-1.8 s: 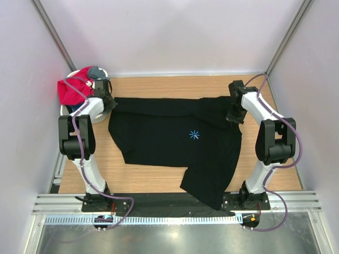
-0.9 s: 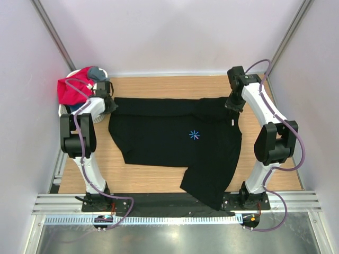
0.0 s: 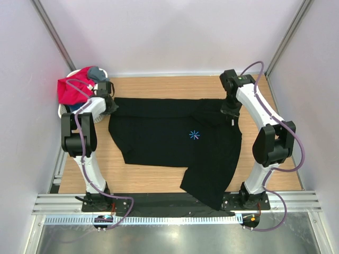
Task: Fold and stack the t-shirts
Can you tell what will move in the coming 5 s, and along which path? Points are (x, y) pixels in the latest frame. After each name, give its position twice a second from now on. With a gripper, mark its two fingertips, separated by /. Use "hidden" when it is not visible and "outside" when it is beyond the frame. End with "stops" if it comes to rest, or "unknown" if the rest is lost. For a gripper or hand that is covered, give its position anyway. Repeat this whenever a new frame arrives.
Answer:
robot's left gripper: (112, 112)/(112, 112) (112, 113)/(115, 112) (121, 107)/(132, 102) (174, 109)/(182, 104) (187, 122)/(192, 120) (177, 130)/(182, 127) (178, 132)/(183, 129) (186, 126)/(191, 122) (199, 121)/(203, 118) (204, 120)/(208, 117) (202, 124)/(206, 122)
robot's right gripper: (228, 120)/(228, 120) (229, 135)/(229, 135) (227, 113)/(244, 118) (225, 110)/(237, 115) (212, 121)/(220, 123) (202, 126)/(210, 125) (202, 127)/(206, 126) (205, 121)/(205, 121) (211, 120)/(211, 120) stops

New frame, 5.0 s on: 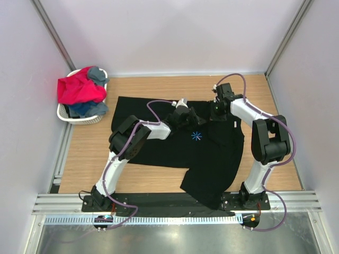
robot's left gripper: (202, 124)/(206, 121) (201, 125)/(204, 123) (205, 121)/(208, 119) (204, 123)/(207, 122) (207, 121)/(207, 120) (203, 119)/(203, 119) (193, 128)/(197, 126) (189, 134)/(195, 131) (194, 129)/(200, 127) (193, 132)/(200, 130) (200, 129)/(200, 129)
robot's right gripper: (210, 122)/(210, 122) (213, 123)/(213, 123) (213, 123)/(213, 123) (213, 123)/(213, 123) (212, 123)/(212, 123) (216, 125)/(221, 126) (224, 135)/(230, 136) (227, 138)/(232, 139) (230, 137)/(233, 138) (232, 135)/(234, 136) (232, 134)/(234, 135)

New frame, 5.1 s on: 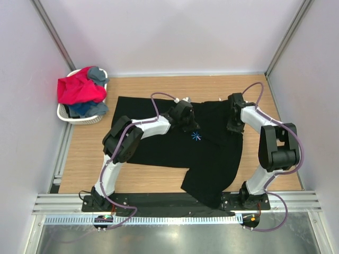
black t-shirt: (185, 141) (185, 141) (185, 141) (185, 141) (185, 140) (185, 140) (186, 139) (187, 132) (187, 125) stops
robot's left gripper: (199, 128)/(199, 128) (190, 133)/(195, 131) (161, 124)/(172, 119) (140, 104)/(149, 99) (130, 110)/(139, 104) (128, 110)/(137, 105) (127, 109)/(135, 104) (127, 106)/(135, 101) (130, 97)/(138, 92) (119, 95)/(130, 91) (133, 122)/(141, 123)
robot's right gripper: (233, 133)/(235, 134) (231, 130)/(237, 132) (222, 117)/(237, 123) (213, 111)/(227, 117) (220, 109)/(234, 115) (219, 97)/(233, 103) (217, 104)/(232, 109) (217, 98)/(232, 103) (217, 89)/(231, 95) (218, 90)/(235, 97) (215, 126)/(232, 135)

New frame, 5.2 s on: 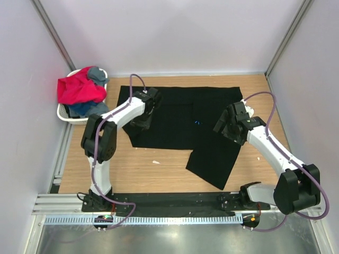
robot's left gripper: (135, 127)/(142, 130) (137, 133)/(142, 135) (137, 132)/(139, 133) (131, 133)/(131, 133) (116, 139)/(116, 139) (110, 141)/(111, 141) (110, 141)/(110, 141) (109, 141)/(109, 141) (108, 140)/(108, 140) stops
robot's right gripper: (217, 131)/(233, 140) (217, 136)/(234, 145) (221, 141)/(238, 150) (221, 148)/(238, 158) (219, 166)/(235, 176) (216, 179)/(228, 186) (214, 182)/(223, 188) (218, 179)/(227, 186) (217, 185)/(225, 191) (215, 185)/(222, 190) (216, 186)/(217, 186)

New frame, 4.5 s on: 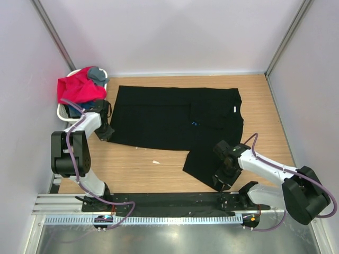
black t-shirt: (184, 126) (184, 126) (184, 125) (184, 125) (184, 125) (183, 124) (181, 118) (179, 114) (178, 110) stops
robot's left gripper: (106, 140)/(106, 140) (106, 138)/(106, 138) (106, 136)/(106, 136) (107, 137)/(107, 137) (107, 137)/(107, 137) (107, 136)/(107, 136) (105, 127)/(106, 127) (106, 115)/(106, 115) (106, 108)/(106, 108) (108, 105)/(108, 105) (108, 103)/(108, 103)
robot's right gripper: (215, 185)/(221, 190) (216, 185)/(217, 186) (216, 173)/(217, 173) (208, 162)/(218, 166) (214, 169)/(218, 170) (216, 168)/(216, 168) (227, 139)/(227, 139) (233, 116)/(233, 116) (232, 100)/(232, 100) (229, 93)/(229, 93) (229, 87)/(229, 87)

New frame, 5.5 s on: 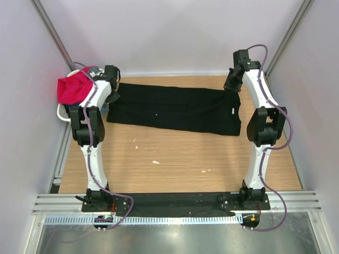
robot's left gripper: (110, 104)/(110, 104) (111, 105)/(111, 105) (111, 101)/(122, 95) (137, 93)/(151, 88) (133, 103)/(146, 99) (131, 104)/(146, 100) (130, 105)/(146, 101) (130, 105)/(145, 102) stops
robot's right gripper: (226, 92)/(226, 92) (226, 95)/(226, 95) (228, 88)/(242, 96) (210, 86)/(222, 91) (203, 97)/(211, 99) (201, 98)/(208, 100) (201, 98)/(206, 100) (202, 101)/(203, 101) (200, 96)/(200, 96) (194, 95)/(199, 96) (195, 97)/(200, 98)

